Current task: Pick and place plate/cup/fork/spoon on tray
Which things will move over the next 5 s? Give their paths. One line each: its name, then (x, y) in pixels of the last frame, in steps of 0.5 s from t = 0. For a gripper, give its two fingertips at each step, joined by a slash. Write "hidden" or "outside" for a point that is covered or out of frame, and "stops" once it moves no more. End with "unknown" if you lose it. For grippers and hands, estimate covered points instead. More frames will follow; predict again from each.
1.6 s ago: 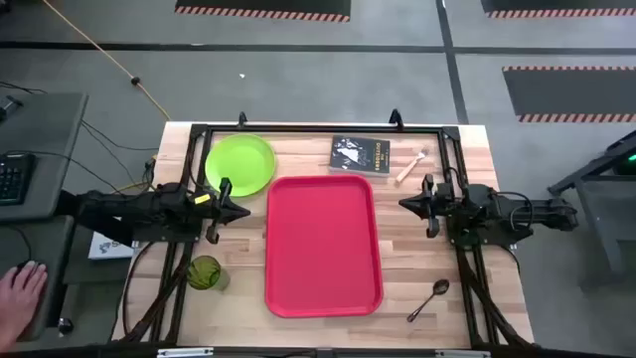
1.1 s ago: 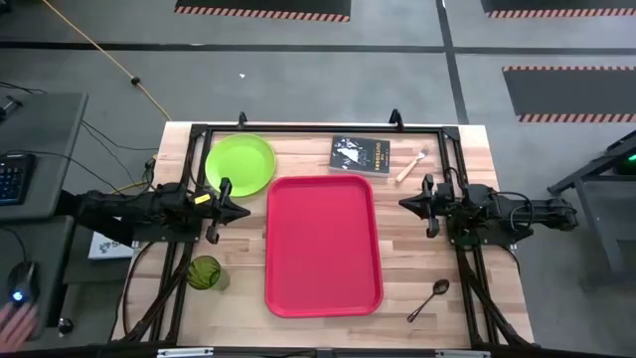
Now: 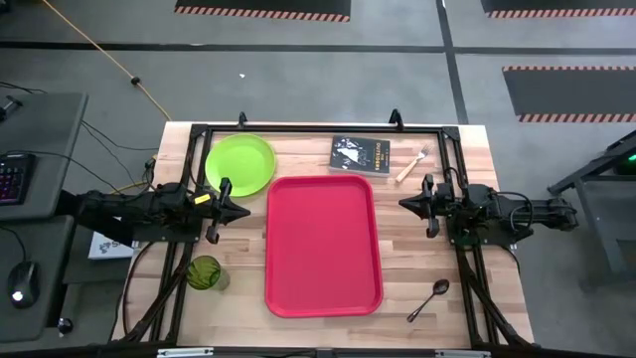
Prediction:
red tray: (323, 246) (323, 246) (323, 246) (323, 246) (323, 246) (327, 246) (333, 247) (338, 247) (341, 247) (344, 247) (347, 247)
robot's left gripper: (250, 214)/(250, 214) (250, 214)/(250, 214) (250, 212)/(250, 212) (242, 170)/(242, 170) (246, 149)/(246, 149) (250, 155)/(250, 155) (253, 160)/(253, 160) (253, 159)/(253, 159) (281, 181)/(281, 181) (295, 211)/(295, 211) (286, 217)/(286, 217)
robot's right gripper: (399, 203)/(399, 203) (399, 203)/(399, 203) (399, 203)/(399, 203) (399, 203)/(399, 203) (441, 148)/(441, 148) (360, 250)/(360, 250) (367, 303)/(367, 303) (395, 287)/(395, 287) (404, 263)/(404, 263) (396, 285)/(396, 285) (410, 275)/(410, 275)

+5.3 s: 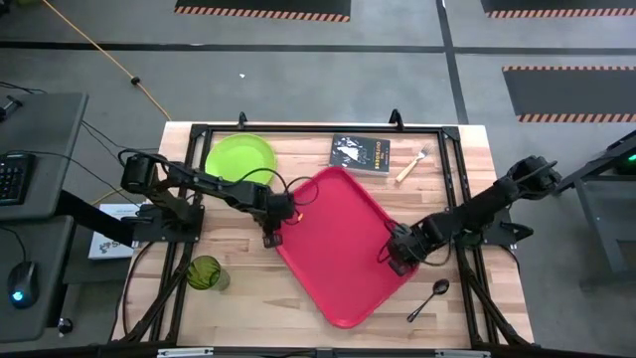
red tray: (344, 246) (335, 246) (327, 233) (329, 234) stops
robot's left gripper: (277, 229)/(277, 229) (273, 255)/(273, 255) (290, 268)/(290, 268) (306, 278)/(306, 278) (316, 267)/(316, 267) (260, 199)/(260, 199) (251, 218)/(251, 218) (258, 234)/(258, 234) (257, 246)/(257, 246) (239, 223)/(239, 223) (239, 200)/(241, 209)
robot's right gripper: (407, 260)/(407, 260) (401, 232)/(401, 232) (388, 208)/(388, 208) (385, 191)/(385, 191) (385, 190)/(385, 190) (407, 229)/(407, 229) (407, 246)/(407, 246) (403, 242)/(403, 242) (402, 235)/(402, 235) (413, 230)/(413, 230) (410, 221)/(410, 221)

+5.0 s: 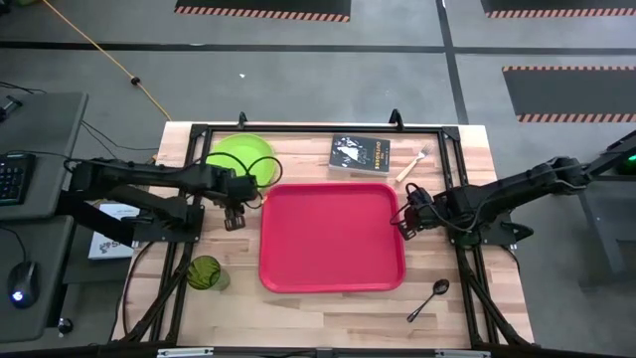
green plate: (240, 165) (240, 165) (240, 164) (240, 161) (241, 156) (269, 165) (315, 196) (361, 227) (368, 233) stops
robot's left gripper: (239, 200)/(241, 209) (236, 189)/(241, 206) (241, 186)/(245, 203) (242, 184)/(244, 189) (244, 182)/(244, 182) (259, 165)/(259, 165) (292, 188)/(292, 188) (336, 239)/(336, 239) (341, 251)/(341, 251) (343, 255)/(341, 257) (345, 251)/(340, 259)
robot's right gripper: (410, 221)/(410, 221) (407, 216)/(407, 216) (406, 216)/(406, 216) (402, 215)/(402, 215) (401, 215)/(401, 215) (400, 214)/(400, 214) (404, 200)/(404, 200) (410, 194)/(410, 194) stops

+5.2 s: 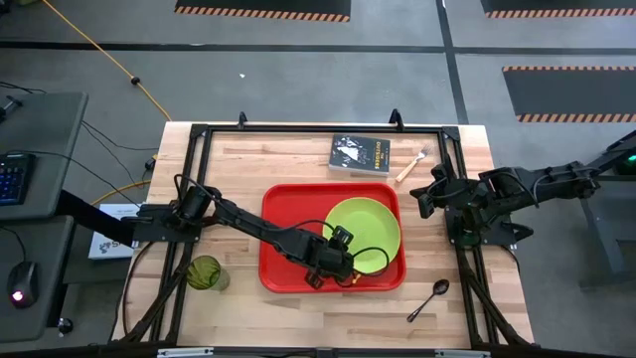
robot's left gripper: (344, 254)/(338, 264) (328, 238)/(323, 250) (316, 195)/(318, 204) (298, 171)/(300, 177) (300, 185)/(300, 192) (281, 183)/(280, 191) (274, 174)/(273, 182) (274, 174)/(273, 181) (274, 168)/(273, 176) (274, 166)/(274, 174) (276, 164)/(277, 171)
robot's right gripper: (410, 193)/(410, 193) (408, 192)/(408, 192) (408, 189)/(408, 189) (407, 181)/(407, 181) (401, 166)/(407, 167) (408, 154)/(425, 161) (408, 156)/(424, 163) (407, 163)/(416, 167) (414, 165)/(416, 165) (415, 153)/(416, 153) (387, 163)/(388, 163)

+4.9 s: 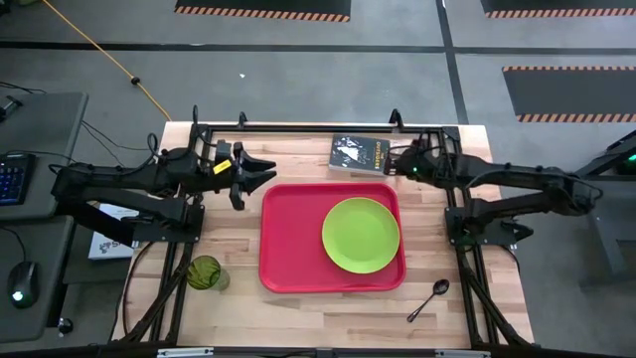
fork with pale handle: hidden hidden hidden (323, 228) (302, 238) (299, 240) (305, 238) (307, 239) stops
robot's right gripper: (394, 161)/(395, 162) (370, 173)/(371, 173) (355, 198)/(356, 198) (320, 229)/(321, 228) (298, 235)/(299, 234) (296, 241)/(297, 241) (302, 239)/(304, 239) (306, 240)/(308, 240) (303, 241)/(308, 241) (300, 243)/(312, 242) (300, 244)/(313, 243)

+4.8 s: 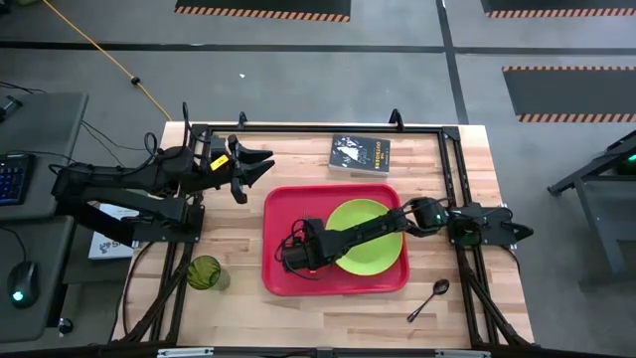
robot's right gripper: (299, 244)/(313, 243) (300, 241)/(314, 240) (302, 229)/(315, 223) (365, 256)/(379, 247) (421, 319)/(438, 318) (422, 308)/(437, 306) (436, 315)/(433, 299) (434, 307)/(429, 291) (434, 302)/(433, 300) (434, 306)/(434, 305) (425, 300)/(425, 300)

